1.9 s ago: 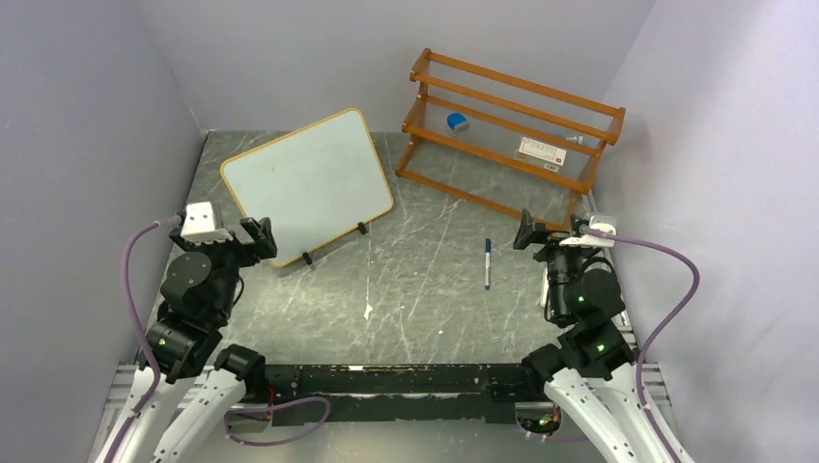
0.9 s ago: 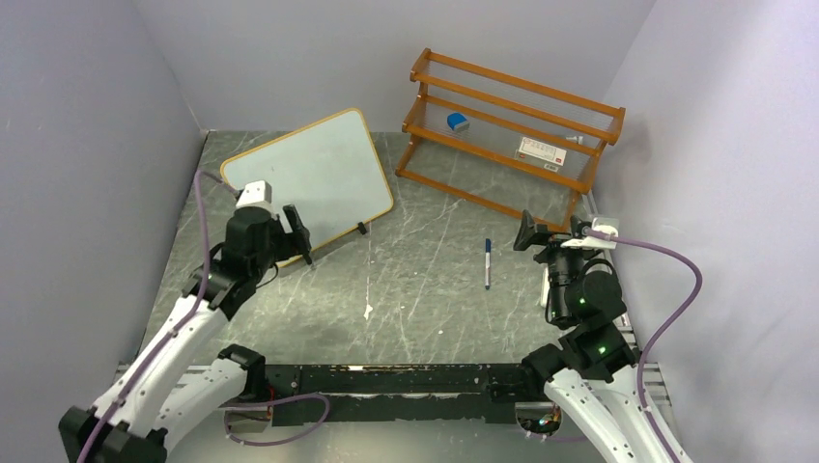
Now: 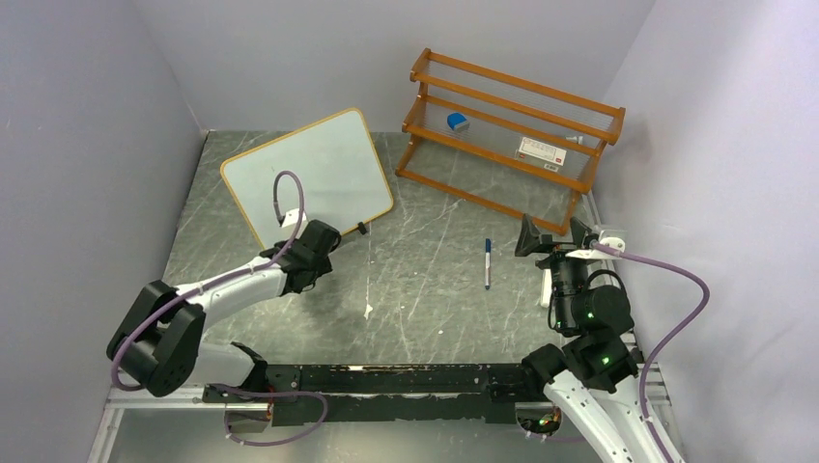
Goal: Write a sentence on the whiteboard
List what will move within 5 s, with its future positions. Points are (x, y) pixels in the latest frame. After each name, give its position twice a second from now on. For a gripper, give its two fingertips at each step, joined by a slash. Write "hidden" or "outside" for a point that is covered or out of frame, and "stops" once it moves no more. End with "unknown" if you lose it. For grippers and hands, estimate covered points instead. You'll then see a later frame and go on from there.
yellow-framed whiteboard: (311, 187) (311, 187) (320, 189) (364, 204) (379, 209) (391, 216) (397, 222) stops
robot's left gripper: (299, 268)/(319, 261) (301, 260)/(313, 255) (315, 260)/(318, 258) (348, 275)/(351, 274) (366, 282)/(369, 281) (373, 287)/(377, 286) (375, 298)/(387, 295) (367, 278)/(399, 272) (304, 219)/(342, 215) (273, 204)/(314, 207) (269, 208)/(310, 211)
robot's right gripper: (526, 213)/(571, 215) (526, 213)/(571, 214) (526, 214)/(572, 216) (527, 215)/(572, 216) (527, 215)/(572, 216) (526, 215)/(571, 216) (524, 210)/(568, 214) (495, 216)/(536, 222) (489, 233)/(528, 244) (487, 261)/(517, 270) (485, 275)/(500, 279)

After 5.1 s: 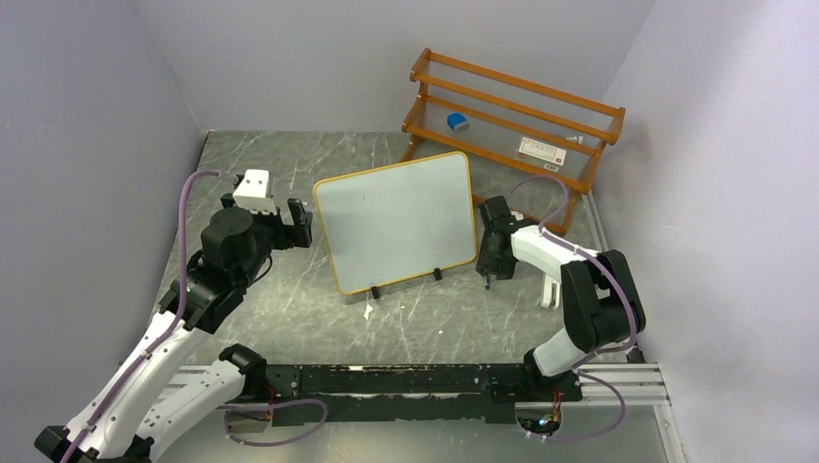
white marker pen: (488, 266) (492, 266) (483, 258) (445, 238) (405, 248) (390, 255) (388, 253) (379, 243) (374, 231) (380, 226) (380, 224)
blue marker cap: hidden hidden hidden (438, 215) (394, 228) (374, 236) (371, 235) (361, 231) (352, 225) stops
robot's left gripper: (268, 208)/(309, 211) (273, 208)/(313, 213) (296, 212)/(332, 220) (332, 212)/(361, 221) (358, 223)/(379, 227) (367, 227)/(379, 228) (375, 230)/(377, 231) (362, 227)/(363, 226) (356, 217)/(356, 216) stops
robot's right gripper: (484, 273)/(497, 276) (494, 269)/(497, 269) (495, 259)/(497, 260) (450, 244)/(453, 243) (402, 251)/(404, 249) (390, 255)/(392, 253) (385, 254)/(387, 251) (394, 247)/(412, 233) (389, 239)/(402, 227) (382, 235)/(389, 226) (382, 228)/(385, 222)

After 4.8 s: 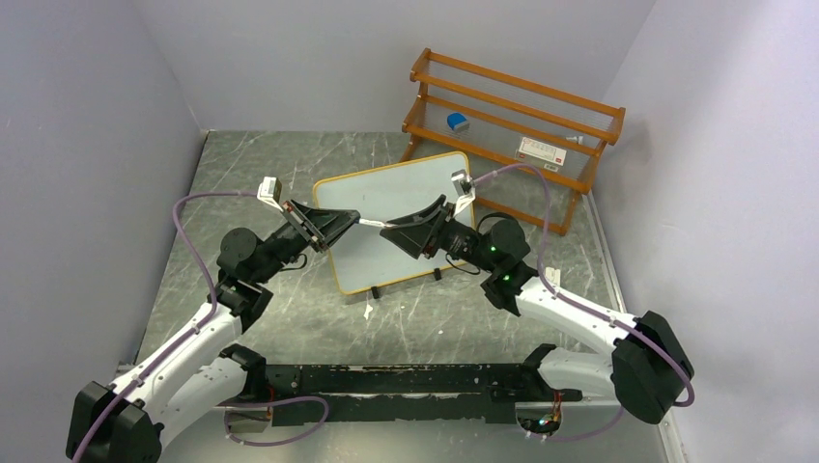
white marker pen: (380, 224) (381, 226) (381, 228) (382, 225) (383, 224) (384, 225) (384, 227) (385, 229) (389, 232) (408, 233) (428, 228)
blue marker cap: (353, 219) (354, 220) (354, 221) (355, 219) (356, 217) (357, 218) (357, 219) (357, 220) (342, 208) (331, 200) hidden
robot's left gripper: (356, 212)/(356, 211) (356, 212)/(356, 211) (357, 214)/(357, 213) (358, 211)/(358, 210) (359, 209)/(359, 208) (361, 212)/(361, 211) (361, 211)/(361, 210) (360, 211)/(360, 210) (344, 199)/(344, 198) (330, 189)/(330, 188) (367, 250)/(369, 250)
robot's right gripper: (382, 229)/(386, 222) (383, 224)/(384, 222) (386, 227)/(387, 226) (385, 230)/(389, 223) (383, 232)/(386, 226) (383, 232)/(387, 225) (383, 230)/(386, 225) (384, 227)/(385, 226) (398, 235)/(399, 234) (414, 241)/(416, 239) (433, 231)/(435, 229)

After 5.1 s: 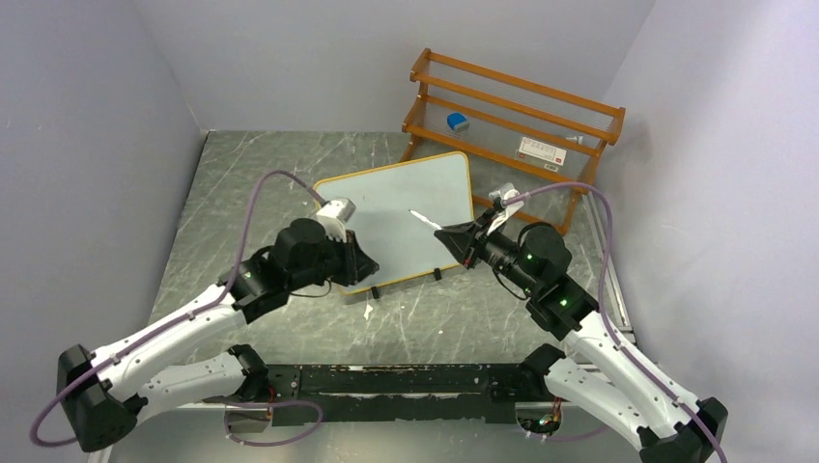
white marker pen: (434, 226) (448, 222) (454, 224) (456, 222) (454, 222) (450, 222) (443, 225) (437, 225) (432, 225) (416, 231) (394, 237)
robot's left gripper: (375, 264)/(377, 264) (401, 315)/(403, 317) (398, 327)/(401, 329) (396, 323)/(405, 332) (385, 267)/(413, 284) (324, 200)/(356, 209) (300, 182)/(320, 185) (323, 182)/(330, 184) (331, 188)/(332, 189) (335, 202)/(335, 203) (335, 207)/(335, 208)
robot's right gripper: (438, 229)/(440, 228) (452, 226)/(455, 225) (456, 225)/(459, 223) (458, 224)/(461, 223) (456, 225)/(459, 223) (452, 226)/(455, 224) (446, 229)/(449, 227) (440, 229)/(443, 227) (433, 229)/(436, 226) (419, 233)/(421, 231) (395, 240)/(398, 237)

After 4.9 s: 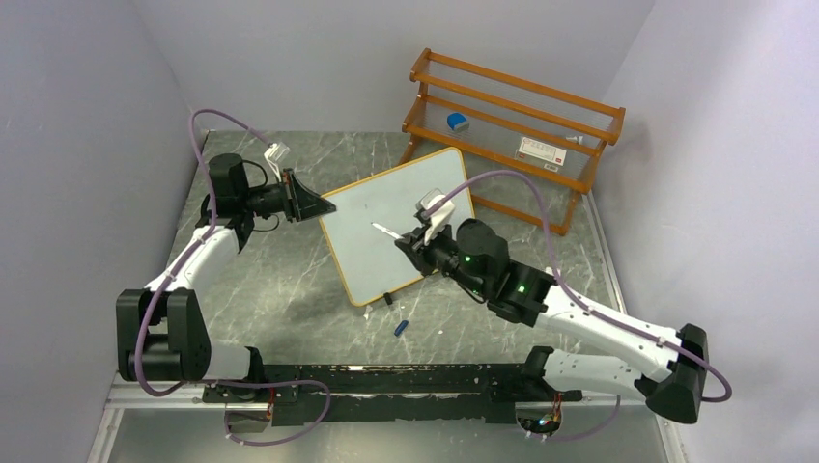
white marker pen: (397, 237) (370, 239) (358, 243) (354, 240) (350, 237) (349, 235) (349, 235) (348, 235) (345, 236) (342, 239) (342, 246)
robot's right gripper: (397, 239)/(400, 236) (367, 238)/(370, 235) (363, 239)/(366, 236) (359, 234)/(362, 232) (354, 233)/(357, 230) (356, 231)/(359, 229) (356, 230)/(359, 228) (355, 230)/(358, 228) (350, 230)/(353, 227) (345, 235)/(348, 233) (350, 246)/(353, 244)

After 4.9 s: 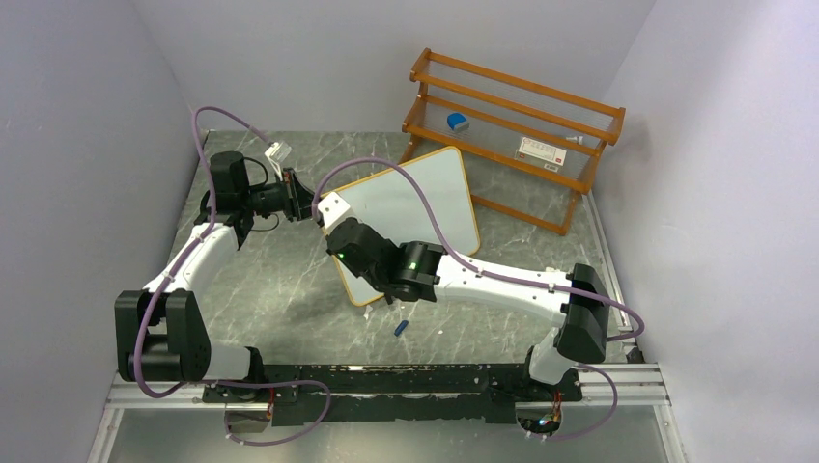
white marker pen: (342, 246) (344, 250) (348, 251) (353, 250) (362, 243) stops
robot's right gripper: (349, 245)/(352, 242) (355, 250)/(358, 247) (363, 247)/(366, 245) (363, 243)/(366, 240) (368, 238)/(371, 235) (368, 237)/(371, 234) (367, 235)/(370, 233) (365, 239)/(369, 237) (369, 243)/(372, 240) (375, 244)/(378, 241) (374, 237)/(377, 235)

